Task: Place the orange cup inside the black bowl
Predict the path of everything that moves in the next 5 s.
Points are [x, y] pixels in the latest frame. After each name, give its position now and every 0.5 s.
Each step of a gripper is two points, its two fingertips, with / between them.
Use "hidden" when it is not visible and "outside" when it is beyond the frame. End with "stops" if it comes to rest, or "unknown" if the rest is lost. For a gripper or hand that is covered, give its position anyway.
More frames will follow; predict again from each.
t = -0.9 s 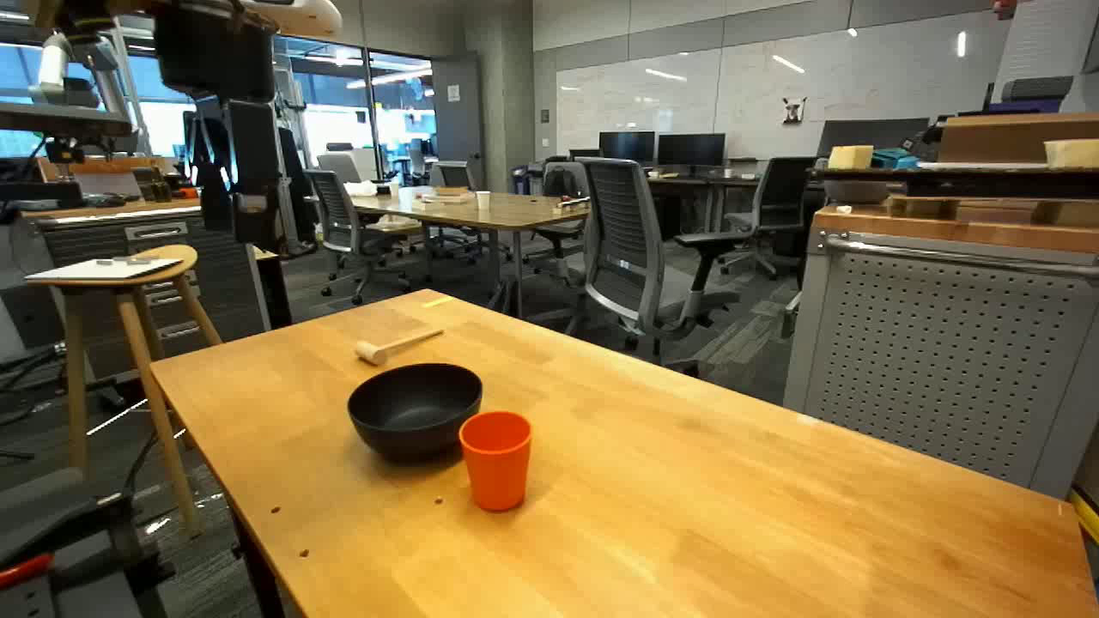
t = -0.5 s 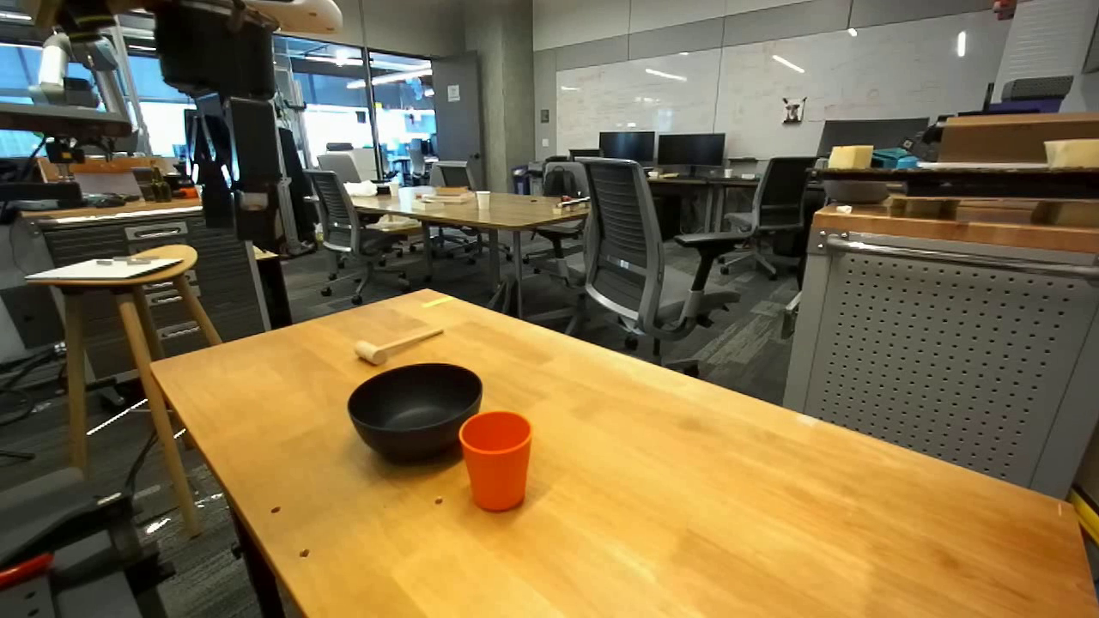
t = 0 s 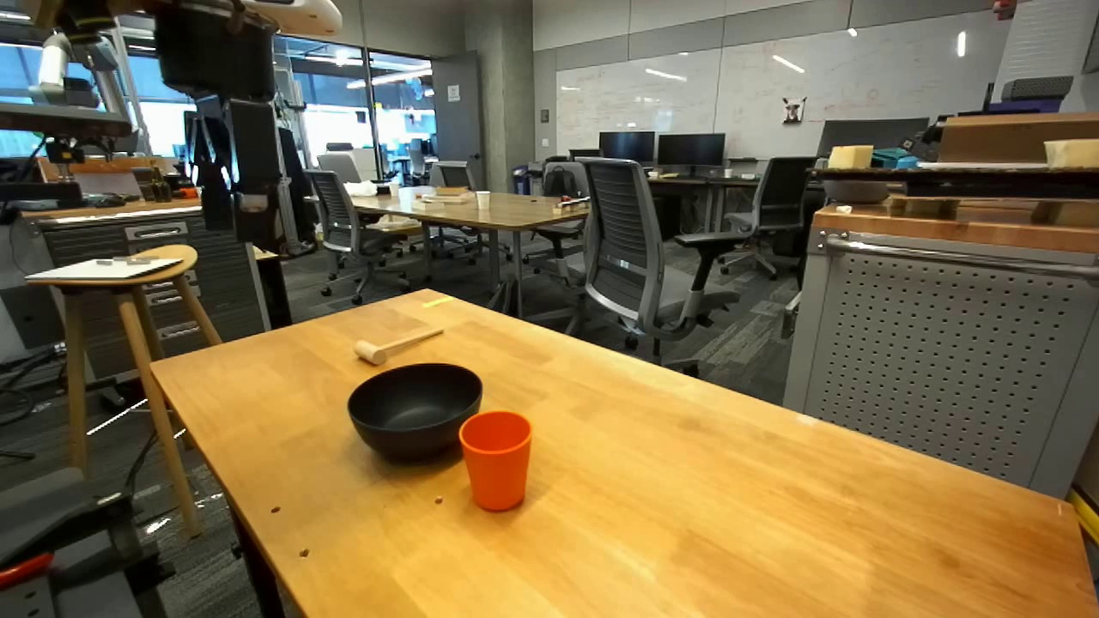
orange cup: [496, 460] [496, 460] [496, 460] [496, 460] [496, 460] [498, 458] [502, 440] [480, 354] [422, 358] [392, 400] [392, 407]
gripper: [253, 240]/[222, 231] [361, 287]/[323, 279] [470, 374]/[431, 357] [515, 410]/[477, 388] [505, 439]/[477, 411] [493, 436]/[485, 425] [496, 430]/[494, 428] [480, 344]/[478, 342] [404, 324]/[403, 323] [379, 386]/[377, 385] [392, 391]/[385, 386]

